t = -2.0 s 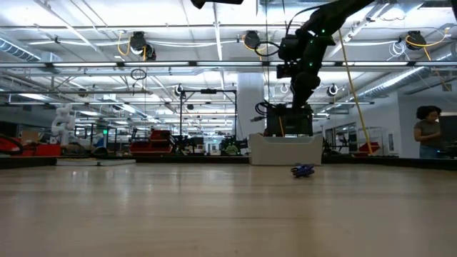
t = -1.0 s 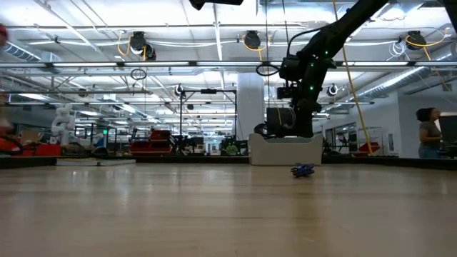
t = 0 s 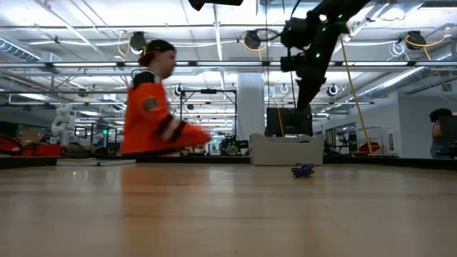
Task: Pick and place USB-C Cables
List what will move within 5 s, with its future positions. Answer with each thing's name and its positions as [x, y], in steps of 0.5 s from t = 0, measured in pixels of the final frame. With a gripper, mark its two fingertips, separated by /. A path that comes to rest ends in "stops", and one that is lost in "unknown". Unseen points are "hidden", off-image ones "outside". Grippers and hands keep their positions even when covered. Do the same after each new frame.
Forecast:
robot's left gripper: [241, 1]/outside [261, 5]/outside [263, 17]/[266, 8] [297, 63]/[305, 56] [302, 115]/[314, 112] [293, 156]/[325, 159] [290, 167]/[312, 173] [264, 156]/[275, 162] [287, 138]/[304, 138] [288, 170]/[299, 172] [292, 170]/[295, 171]
robot's right gripper: [300, 107]/[301, 107] [327, 88]/[325, 93] [345, 79]/[340, 85] [355, 63]/[349, 67] [363, 76]/[357, 79] [366, 81]/[361, 83] [367, 85]/[361, 87] [370, 84]/[364, 87] [370, 83]/[364, 86] [370, 84]/[364, 87] [366, 83]/[360, 85]

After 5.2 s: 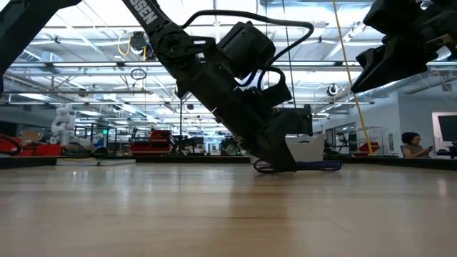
blue bundled USB-C cable: [298, 166] [296, 114] [284, 69] [258, 36] [267, 50] [276, 65] [281, 83] [274, 108] [268, 121] [268, 121] hidden
robot's left gripper: [295, 166]/[297, 167] [293, 116]/[295, 116] [282, 72]/[283, 71] [256, 35]/[257, 34] [246, 30]/[247, 30] [265, 43]/[266, 43] [279, 83]/[280, 82] [271, 107]/[272, 107] [266, 123]/[267, 123] [266, 121]/[267, 121] [265, 119]/[269, 120]
robot's right gripper: [361, 84]/[356, 85] [348, 86]/[344, 85] [349, 87]/[345, 86] [339, 77]/[336, 76] [332, 79]/[329, 77] [326, 79]/[324, 77] [324, 71]/[324, 69] [328, 65]/[327, 63] stops

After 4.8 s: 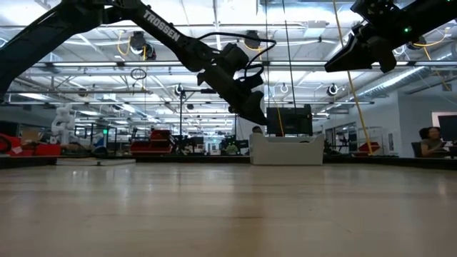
robot's left gripper: [265, 121]/[268, 122] [269, 102]/[273, 101] [246, 38]/[246, 38] [215, 30]/[215, 30] [203, 47]/[203, 47] [194, 56]/[194, 56] [193, 53]/[193, 52] [193, 52]/[193, 52] [193, 50]/[193, 50] [193, 49]/[193, 49] [170, 53]/[170, 53]
robot's right gripper: [328, 64]/[327, 62] [328, 65]/[327, 63] [327, 63]/[326, 62] [327, 55]/[327, 55] [330, 68]/[330, 68] [342, 75]/[342, 75] [349, 69]/[349, 69] [355, 66]/[355, 66] [360, 62]/[360, 62] [364, 63]/[364, 63] [364, 66]/[364, 66]

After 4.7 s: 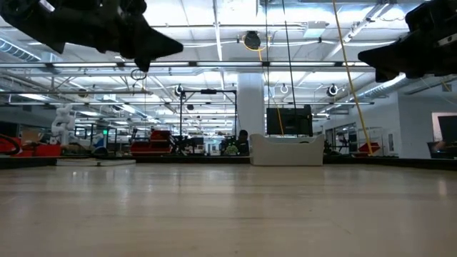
robot's left gripper: [184, 45]/[184, 44] [157, 58]/[157, 57] [141, 58]/[140, 58] [131, 63]/[131, 63] [117, 55]/[117, 55] [111, 62]/[110, 61] [103, 61]/[103, 61] [104, 59]/[104, 59] [104, 57]/[104, 56] [105, 49]/[104, 49] [105, 49]/[104, 49]
robot's right gripper: [364, 65]/[364, 65] [363, 60]/[363, 60] [362, 53]/[362, 53] [362, 52]/[362, 52] [362, 52]/[362, 52] [362, 52]/[362, 52] [362, 52]/[362, 52] [362, 51]/[362, 51] [356, 62]/[356, 62] [351, 74]/[351, 74] [355, 68]/[355, 68]

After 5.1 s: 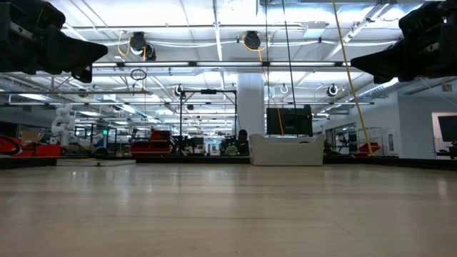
robot's left gripper: [105, 49]/[104, 49] [104, 58]/[104, 58] stops

